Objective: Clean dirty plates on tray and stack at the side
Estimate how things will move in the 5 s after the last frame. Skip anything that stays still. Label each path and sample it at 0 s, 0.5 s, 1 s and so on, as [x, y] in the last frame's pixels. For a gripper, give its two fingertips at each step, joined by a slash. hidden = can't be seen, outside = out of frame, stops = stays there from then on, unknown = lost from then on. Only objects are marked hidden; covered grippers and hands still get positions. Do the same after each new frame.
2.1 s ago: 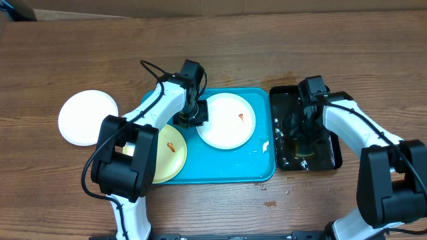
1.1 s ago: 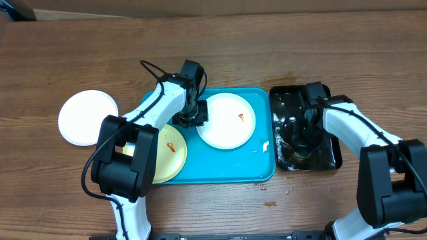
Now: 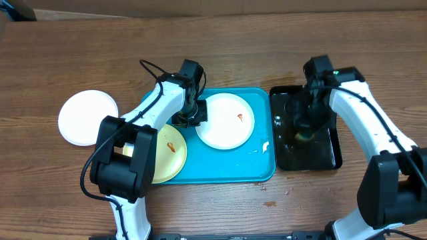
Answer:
green and yellow sponge: [304, 133] [301, 127] [273, 118] [241, 121] [234, 124] [234, 124] [237, 123] [240, 121] [229, 120] [248, 119] [290, 116]
robot's right gripper: [306, 131]/[306, 131] [308, 125]/[308, 125] [265, 114]/[265, 114] [242, 116]/[242, 116] [243, 120]/[249, 118] [243, 120]/[252, 117] [248, 117]/[248, 117] [245, 118]/[245, 118] [231, 122]/[232, 122] [223, 116]/[223, 116] [285, 109]/[285, 110]

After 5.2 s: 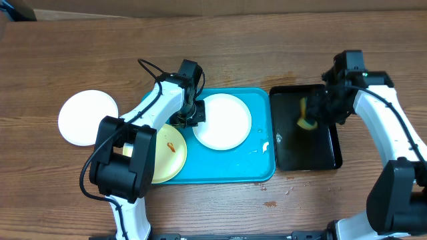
white plate: [222, 122] [223, 121] [222, 123] [220, 112] [230, 89] [268, 89] [288, 91] [298, 90] [300, 92] [276, 89] [196, 92]
green and yellow sponge: [308, 115] [308, 134] [309, 132] [310, 128] [310, 128] [310, 128] [310, 128] hidden hidden [310, 128] [310, 128]
robot's left gripper: [194, 124]/[194, 124] [195, 123]/[195, 123] [193, 126]/[193, 126] [190, 113]/[190, 113] [196, 87]/[196, 87] [237, 84]/[237, 84] [257, 85]/[257, 85] [277, 84]/[277, 84] [276, 82]/[277, 82] [257, 79]/[258, 79] [154, 79]/[155, 79]
robot's right gripper: [310, 119]/[310, 119] [302, 128]/[326, 134] [300, 126]/[331, 134] [341, 99]/[373, 112] [345, 99]/[378, 113] stops

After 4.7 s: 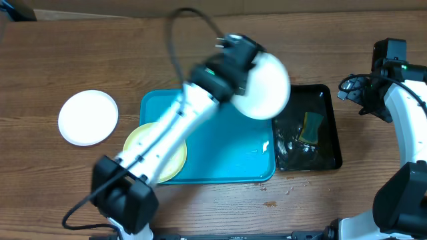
white plate: [260, 86] [153, 96] [89, 109] [88, 118] [87, 117] hidden hidden hidden [87, 117] stops
robot's left gripper: [225, 74]/[225, 74] [106, 95]/[106, 95] [65, 134]/[65, 134] [65, 147]/[85, 121] [101, 123]/[129, 100] [134, 129]/[169, 117] [130, 131]/[165, 119] [129, 130]/[165, 118] [134, 136]/[168, 125] [138, 161]/[171, 152] [106, 166]/[137, 147]

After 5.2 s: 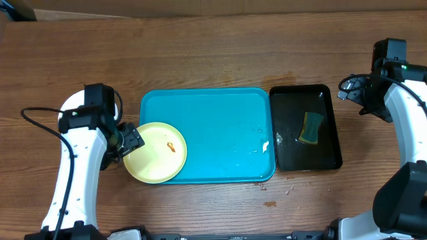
yellow plate: [155, 153] [155, 153] [171, 145] [180, 141] [180, 141] [180, 141] [180, 141] [183, 139] [196, 132] [197, 132] [202, 134]
robot's left gripper: [111, 161]/[135, 146] [118, 167]/[135, 156] [146, 156]/[147, 155] [176, 148]/[180, 147] [147, 148]/[165, 143] [147, 151]/[163, 146] [145, 151]/[161, 144] [159, 158]/[170, 153] [171, 153]/[187, 150] [158, 141]/[178, 136] [170, 140]/[180, 138]

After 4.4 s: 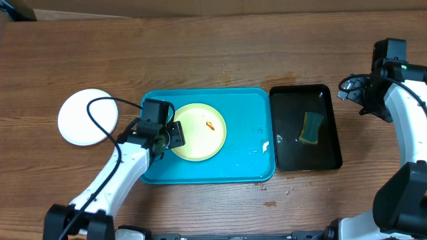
yellow plate: [196, 132] [201, 134] [206, 136] stops
green and yellow sponge: [310, 128] [310, 128] [310, 128] [310, 128] [309, 129] [306, 137] [307, 138] [306, 139] [306, 138] [307, 138] [302, 142]
robot's left gripper: [159, 138]/[179, 134] [168, 140]/[180, 137] [177, 139]/[178, 138] [174, 140]/[181, 139] [174, 140]/[182, 139] [172, 141]/[182, 140] [172, 140]/[182, 139] [172, 136]/[178, 136] stops
robot's right gripper: [346, 99]/[379, 113] [346, 99]/[379, 113] [329, 88]/[359, 102] [303, 120]/[327, 126] [301, 143]/[318, 148] [296, 145]/[313, 149] [298, 127]/[318, 131] [306, 130]/[308, 131] [306, 135]/[307, 136] [312, 129]/[312, 129] [302, 139]/[303, 139]

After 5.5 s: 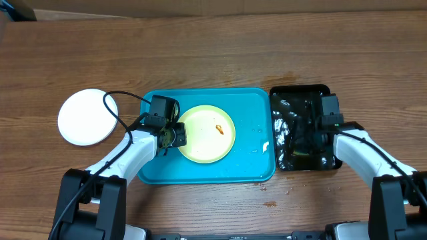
green and yellow sponge: [302, 143] [301, 142] [304, 138] [308, 133] [307, 137] [303, 138] [288, 136] [242, 126] [226, 134] stops
robot's right gripper: [293, 135]/[308, 137] [292, 133]/[312, 135] [309, 132]/[309, 132] [313, 124]/[313, 124] [313, 131]/[313, 131] [310, 130]/[310, 130] [288, 120]/[288, 120] [240, 118]/[241, 117] [229, 125]/[230, 124] [225, 128]/[236, 122] [227, 132]/[239, 127]

